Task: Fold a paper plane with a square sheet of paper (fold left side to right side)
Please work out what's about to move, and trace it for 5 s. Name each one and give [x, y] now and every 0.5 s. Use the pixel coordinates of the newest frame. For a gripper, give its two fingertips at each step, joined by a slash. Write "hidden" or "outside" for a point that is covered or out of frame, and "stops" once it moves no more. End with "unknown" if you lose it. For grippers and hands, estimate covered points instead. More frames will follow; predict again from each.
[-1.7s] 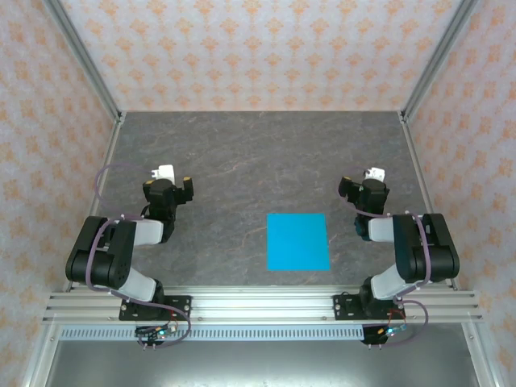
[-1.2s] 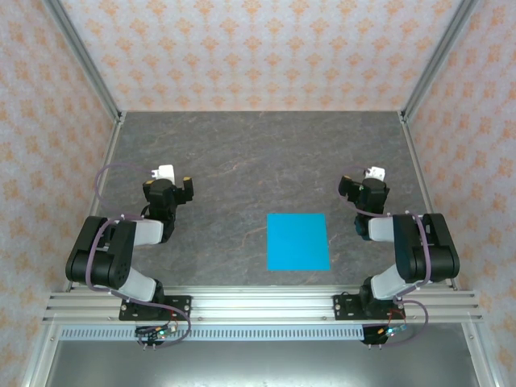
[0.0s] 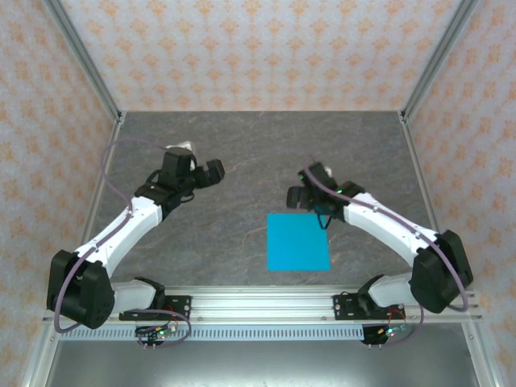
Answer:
blue square paper: [298, 241] [284, 227] [271, 213] [263, 205] [263, 204] [264, 203] [263, 204] [262, 204] [262, 199] [267, 187] [271, 174]
robot's left gripper: [191, 174]/[217, 167] [195, 189]/[220, 179] [193, 186]/[218, 175] [194, 185]/[219, 174] [223, 186]/[240, 176] [240, 195]/[250, 186] [241, 204]/[251, 196] [241, 205]/[249, 199] [241, 204]/[249, 198] [218, 182]/[227, 172] [209, 169]/[218, 153]
robot's right gripper: [295, 198]/[324, 201] [285, 240]/[314, 237] [262, 224]/[289, 220] [250, 199]/[276, 196] [262, 187]/[289, 186] [269, 187]/[295, 189] [262, 193]/[288, 194] [261, 197]/[284, 197] [263, 202]/[279, 201] [267, 204]/[273, 205] [279, 166]/[282, 169]

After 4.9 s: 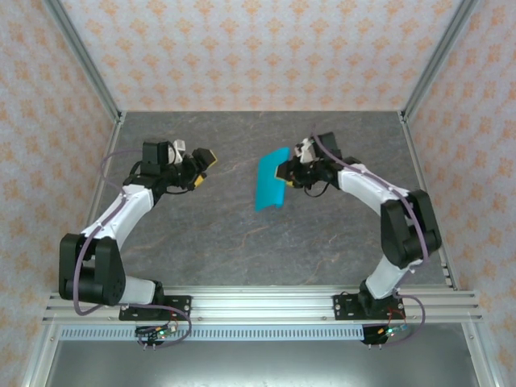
blue square paper: [271, 178] [271, 156] [272, 135] [272, 124] [272, 137] [271, 174] [265, 202] [270, 201] [275, 200] stops
robot's left gripper: [207, 175]/[216, 160] [238, 132]/[243, 121] [258, 124]/[262, 116] [262, 121]/[263, 119] [261, 127]/[261, 127] [257, 181]/[257, 181] [249, 196]/[249, 196] [251, 194]/[258, 191] [268, 190]/[278, 184] [270, 193]/[277, 188] [270, 193]/[276, 189]
robot's right gripper: [275, 176]/[278, 179] [285, 123]/[286, 125] [282, 118]/[282, 119] [283, 127]/[285, 128] [290, 133]/[293, 135] [296, 156]/[312, 162] [280, 198]/[284, 200] [281, 209]/[284, 211] [280, 208]/[285, 210] [287, 184]/[293, 188] [279, 187]/[283, 191]

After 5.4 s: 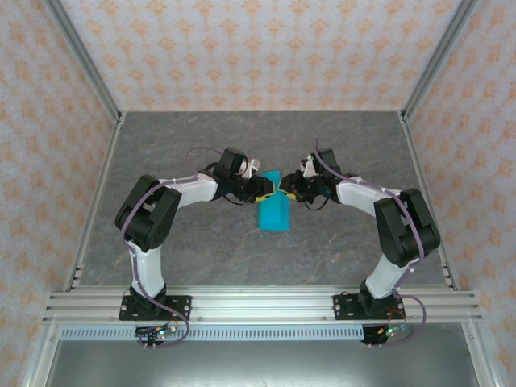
robot's left gripper: [270, 196]/[275, 192] [269, 196]/[274, 193] [270, 197]/[275, 194] [270, 197]/[275, 194] [269, 197]/[275, 194] [260, 194]/[271, 190] [261, 203]/[272, 200] [259, 198]/[271, 195] [257, 204]/[270, 200] stops
robot's right gripper: [279, 188]/[284, 192] [275, 190]/[280, 194] [278, 193]/[283, 196] [276, 194]/[281, 197] [278, 196]/[279, 196] [283, 198]/[283, 198] [285, 201]/[286, 201] [286, 201]/[286, 201] [288, 202]/[288, 202] [288, 202]/[290, 203] [294, 193]/[301, 196]

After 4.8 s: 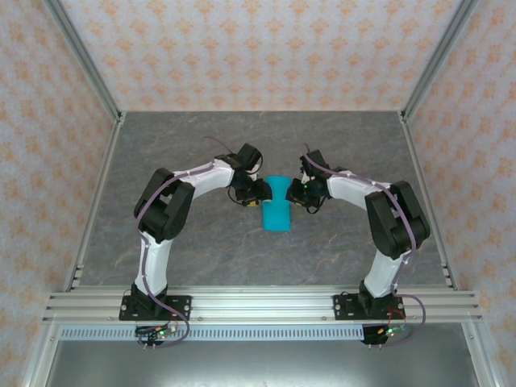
robot's right gripper: [289, 199]/[294, 201] [300, 187]/[309, 190] [303, 190]/[312, 193] [303, 190]/[312, 193] [303, 190]/[312, 194] [302, 193]/[312, 196] [302, 193]/[312, 196] [302, 195]/[311, 198] [301, 195]/[311, 198] [301, 195]/[310, 198] [295, 198]/[302, 201]

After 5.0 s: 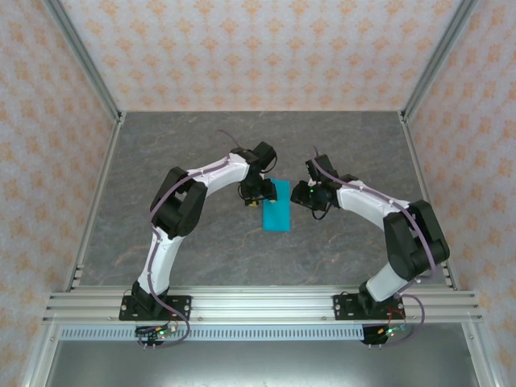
robot's left gripper: [258, 206]/[271, 203] [257, 206]/[272, 203] [257, 206]/[272, 203] [257, 206]/[272, 203] [257, 206]/[272, 203] [257, 204]/[272, 201] [258, 204]/[268, 201] [262, 194]/[271, 191] [270, 202]/[272, 200] [265, 205]/[267, 204] [257, 204]/[260, 203]
robot's right gripper: [294, 198]/[302, 201] [295, 199]/[302, 202] [295, 197]/[302, 201] [291, 203]/[294, 204] [287, 206]/[287, 207] stops

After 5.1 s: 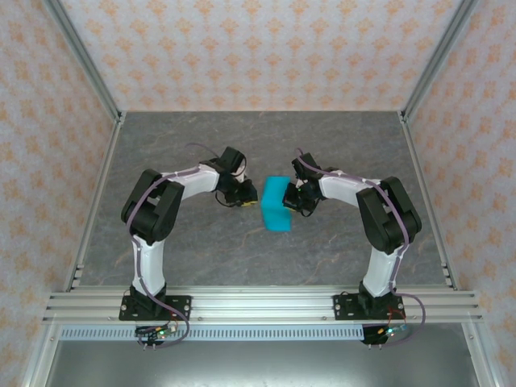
robot's left gripper: [253, 203]/[256, 202] [275, 197]/[278, 196] [273, 202]/[275, 202] [273, 202]/[275, 202] [273, 202]/[275, 202] [273, 206]/[275, 206] [271, 218]/[273, 218] [271, 227]/[273, 227] [270, 235]/[272, 235] [265, 220]/[267, 220] [271, 212]/[272, 211]
robot's right gripper: [288, 208]/[288, 208] [288, 208]/[288, 208] [287, 207]/[288, 208] [287, 193]/[288, 193] [281, 189]/[282, 190] stops

